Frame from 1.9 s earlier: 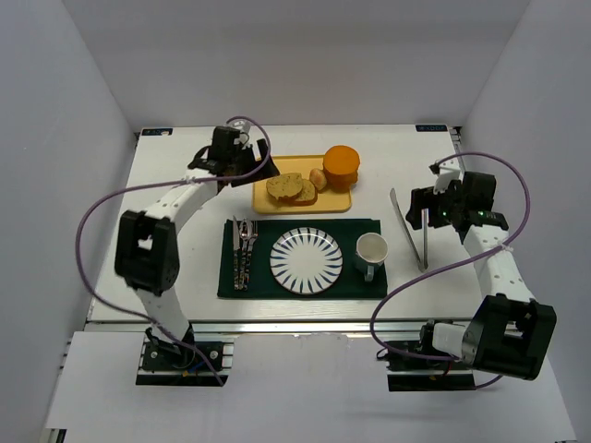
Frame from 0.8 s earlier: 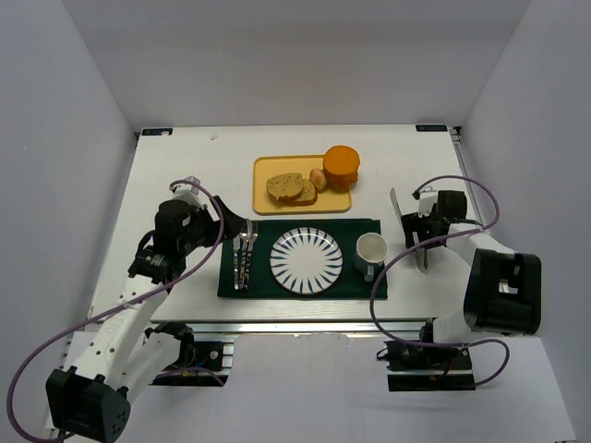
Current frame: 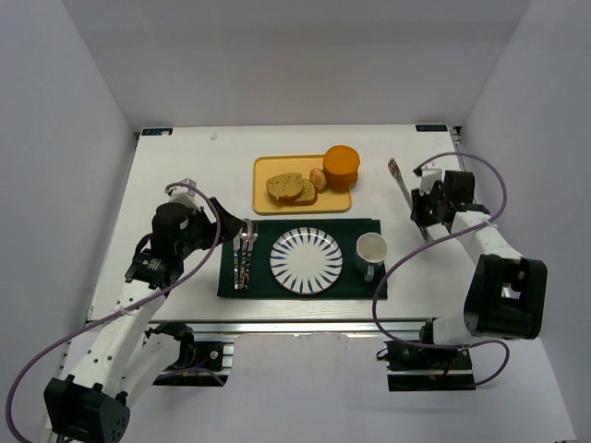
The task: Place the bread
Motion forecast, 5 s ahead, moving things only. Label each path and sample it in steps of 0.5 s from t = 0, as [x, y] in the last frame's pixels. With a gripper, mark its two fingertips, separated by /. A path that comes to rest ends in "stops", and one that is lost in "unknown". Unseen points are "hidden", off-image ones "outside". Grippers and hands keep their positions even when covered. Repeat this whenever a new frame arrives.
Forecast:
metal tongs: [410, 200] [362, 166] [349, 177] [352, 180] [355, 175] [346, 184] [338, 218] [339, 238] [336, 254] [334, 262] [330, 249]
round orange bread loaf: [341, 168] [341, 168] [341, 168] [340, 168] [334, 165] [310, 178] [296, 217] [301, 237] [300, 247] [299, 254] [299, 255]
small round bun: [318, 179] [318, 179] [318, 179] [318, 179] [315, 179] [322, 172] [331, 169] stops
robot's right gripper: [412, 217]/[417, 215] [367, 178]/[377, 169] [358, 190]/[366, 179] [367, 195]/[373, 187] [371, 188]/[374, 183] [366, 183]/[369, 178] [358, 236]/[361, 231] [361, 249]/[362, 244] [359, 259]/[360, 253] [358, 273]/[359, 257] [352, 263]/[354, 249]

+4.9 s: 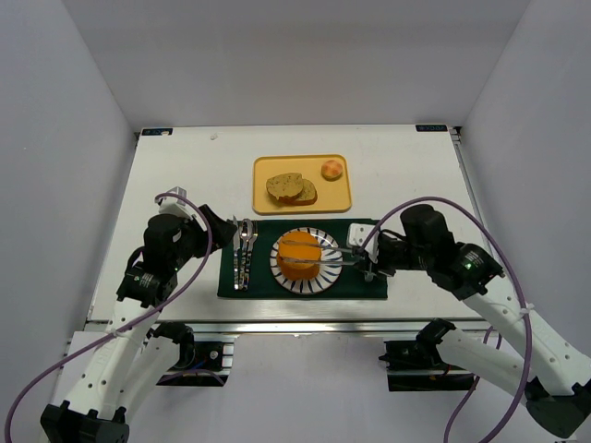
metal tongs: [329, 254] [339, 205] [336, 184] [331, 183] [330, 183] [331, 183] [335, 174] [341, 175] [350, 224] [356, 241] [359, 239]
seeded bread slice: [284, 186] [284, 186] [284, 186] [284, 186] [284, 186] [285, 184] [284, 175] [279, 173] [283, 226] [293, 244] [296, 245]
robot's right gripper: [353, 265]/[355, 251] [347, 210]/[353, 204] [339, 195]/[345, 193] [335, 192]/[342, 189] [335, 193]/[343, 190] [335, 195]/[339, 194] [344, 177]/[347, 177] [348, 182]/[351, 181] [362, 239]/[364, 236] [366, 252]/[369, 249] [366, 252]/[373, 248]

